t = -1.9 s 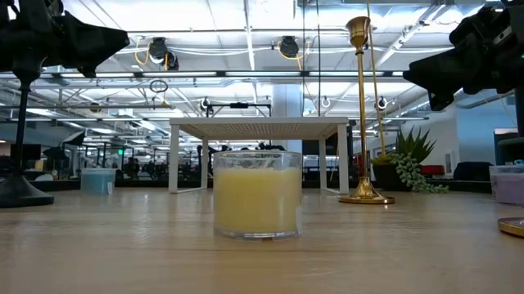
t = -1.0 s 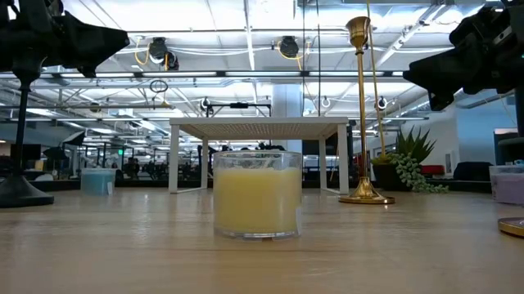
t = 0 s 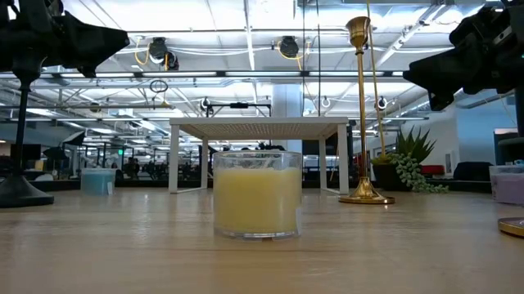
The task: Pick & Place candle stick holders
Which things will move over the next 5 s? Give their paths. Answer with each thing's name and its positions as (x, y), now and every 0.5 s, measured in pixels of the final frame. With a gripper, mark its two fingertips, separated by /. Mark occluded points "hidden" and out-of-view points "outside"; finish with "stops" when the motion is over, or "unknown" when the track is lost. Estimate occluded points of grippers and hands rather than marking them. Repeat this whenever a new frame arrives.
gold candlestick holder: (363, 111) (363, 111) (363, 111) (363, 111) (363, 111) (363, 111) (363, 111) (363, 111) (353, 99) (327, 67) (301, 36)
robot's left gripper: (130, 39)/(127, 33) (130, 39)/(127, 33) (128, 33)/(125, 27) (131, 43)/(128, 38) (124, 41)/(117, 34) (124, 40)/(117, 34) (125, 37)/(119, 31) (127, 55)/(123, 50) stops
robot's right gripper: (414, 77)/(409, 84) (414, 77)/(409, 84) (414, 77)/(409, 84) (414, 77)/(409, 84) (412, 64)/(406, 70) (412, 45)/(405, 53) (399, 68)/(386, 80) (391, 73)/(376, 88) (362, 79)/(348, 91) (348, 85)/(347, 85) outside

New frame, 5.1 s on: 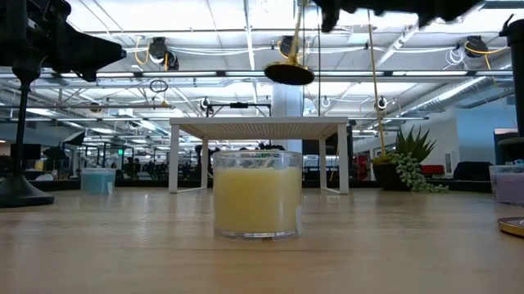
gold candlestick holder: (296, 29) (297, 45) (302, 71) (303, 77) stops
black candlestick holder: (21, 132) (21, 132) (21, 132) (21, 132) (21, 132) (21, 132) (21, 132) (21, 132) (21, 132) (15, 133) (7, 133)
robot's left gripper: (127, 53)/(122, 49) (127, 54)/(122, 49) (127, 54)/(122, 49) (127, 54)/(122, 49) (126, 78)/(122, 73) (107, 107)/(99, 103) (91, 123)/(80, 117) (83, 155)/(74, 149) (70, 183)/(61, 178) (49, 194)/(28, 183) (53, 191)/(36, 182)
robot's right gripper: outside (297, 44)/(297, 44) (296, 69)/(297, 69) (295, 71)/(297, 72) (294, 74)/(300, 76) (293, 74)/(300, 77) (293, 77)/(299, 79) (293, 79)/(301, 82) (290, 77)/(296, 80) (294, 82)/(302, 84) (317, 82)/(324, 83)

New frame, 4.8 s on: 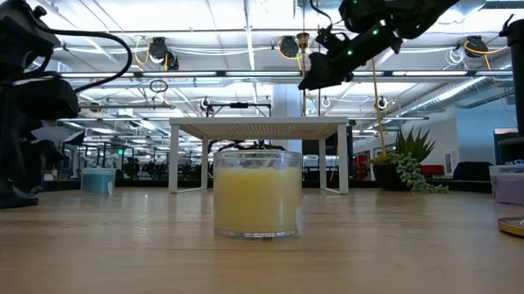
black candlestick holder: (6, 133) (8, 133) (4, 133) (20, 132) (43, 130) (71, 117) (98, 95) (126, 74) (190, 15) (213, 53) (213, 89)
robot's left gripper: (41, 195)/(21, 184) (56, 160)/(39, 149) outside (19, 155)/(0, 149) (31, 143)/(24, 140) (34, 148)/(10, 135) (72, 132)/(60, 127) (121, 63)/(120, 61) outside (225, 58)/(226, 58) (219, 92)/(220, 91)
robot's right gripper: (306, 85)/(315, 85) (319, 66)/(326, 69) (317, 59)/(321, 62) stops

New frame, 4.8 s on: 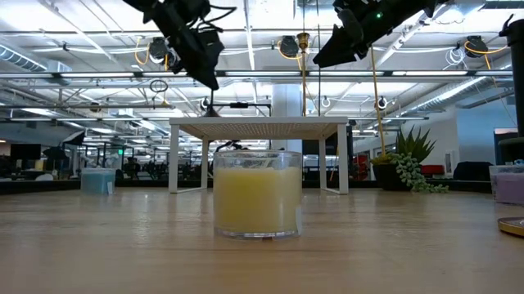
gold candlestick holder: (514, 225) (514, 225) (514, 225) (514, 225) (514, 225) (514, 225) (514, 225) (514, 225) (514, 211) (476, 82) (332, 42)
robot's left gripper: (218, 88)/(219, 87) (218, 92)/(220, 91) (217, 93)/(219, 92) (210, 93)/(217, 91) (194, 59)/(200, 55) (172, 25)/(176, 20) (173, 23)/(177, 17) (173, 24)/(177, 17) (169, 28)/(173, 21) stops
robot's right gripper: (316, 58)/(321, 62) (316, 58)/(321, 62) (316, 58)/(321, 63) (318, 61)/(323, 65) (321, 59)/(322, 65) (413, 1)/(376, 28) outside/(457, 1) outside outside outside outside

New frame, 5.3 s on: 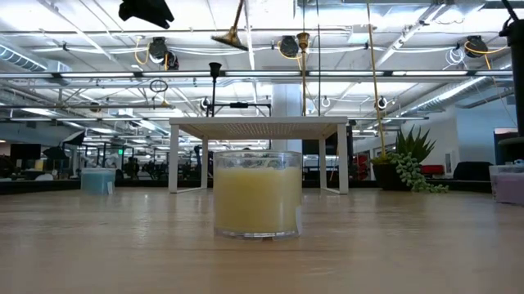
gold candlestick holder: (237, 15) (260, 46) (265, 65) (266, 71) (266, 75) stops
robot's left gripper: (169, 27)/(173, 21) (169, 27)/(173, 20) (169, 27)/(173, 21) (169, 27)/(173, 21) (169, 27)/(173, 21) (168, 28)/(172, 22) (138, 70)/(139, 65) (97, 133)/(98, 131) (105, 154)/(105, 153) (104, 156)/(104, 156) (96, 175)/(94, 176)
robot's right gripper: outside (264, 35)/(265, 36) (266, 61)/(266, 61) (267, 66)/(268, 67) (268, 70)/(271, 71) (263, 67)/(272, 70) (277, 69)/(285, 69) (270, 60)/(278, 61) (269, 60)/(277, 61) (272, 69)/(280, 70) (271, 68)/(279, 68)

